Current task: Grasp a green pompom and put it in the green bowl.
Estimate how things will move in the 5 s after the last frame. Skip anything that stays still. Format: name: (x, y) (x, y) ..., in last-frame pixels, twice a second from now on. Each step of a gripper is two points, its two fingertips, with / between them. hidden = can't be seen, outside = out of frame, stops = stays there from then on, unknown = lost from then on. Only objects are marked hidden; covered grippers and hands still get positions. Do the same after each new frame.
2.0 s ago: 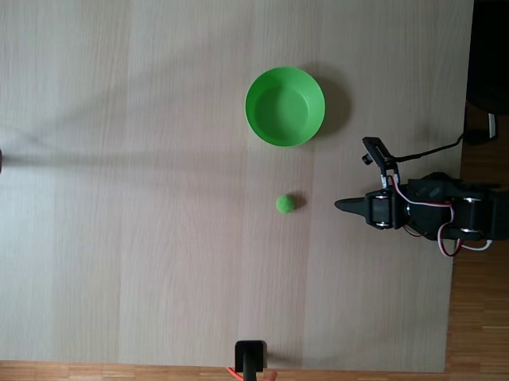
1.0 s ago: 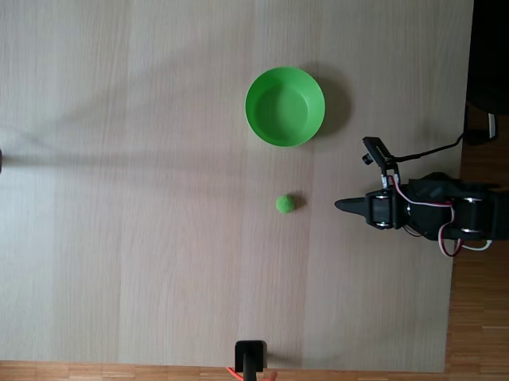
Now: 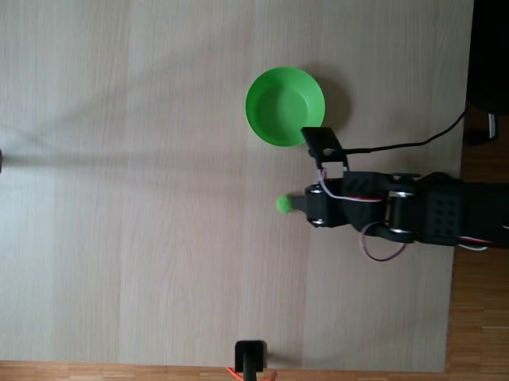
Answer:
gripper: (293, 198)/(293, 198) (290, 206)/(281, 208) (295, 205)/(270, 211) (299, 193)/(273, 197) (300, 192)/(274, 197) (302, 192)/(277, 197) (296, 198)/(271, 205) (296, 199)/(271, 206) (296, 199)/(271, 206) (298, 199)/(273, 206) (300, 194)/(275, 199)

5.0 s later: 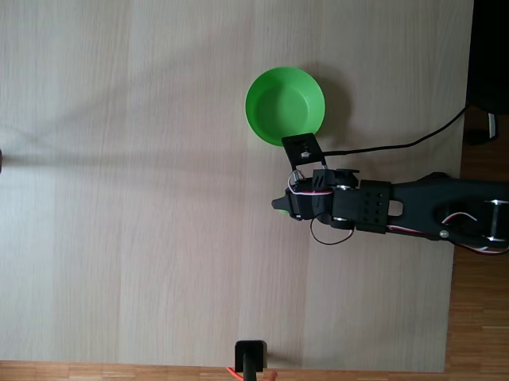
green pompom: (285, 204) hidden hidden (294, 170) (304, 127) (303, 117) (303, 107) (302, 99) stops
gripper: (300, 194)/(275, 199) (300, 196)/(289, 198) (294, 195)/(284, 198) (297, 154)/(286, 153) (305, 116)/(294, 114) (306, 116)/(268, 110) (311, 164)/(277, 172) (325, 191)/(325, 191) (334, 201)/(334, 201) (335, 206)/(335, 206) (341, 215)/(341, 215)

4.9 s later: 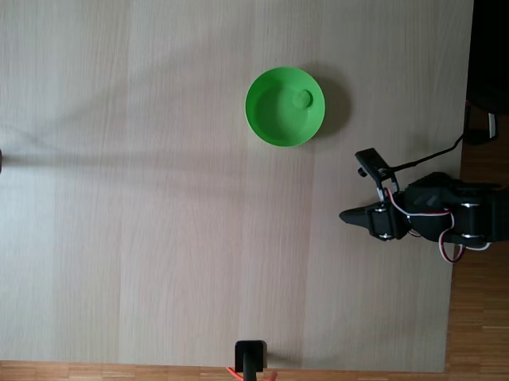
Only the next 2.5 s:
gripper: (341, 212)/(341, 212) (340, 210)/(340, 210) (341, 200)/(341, 200) stops

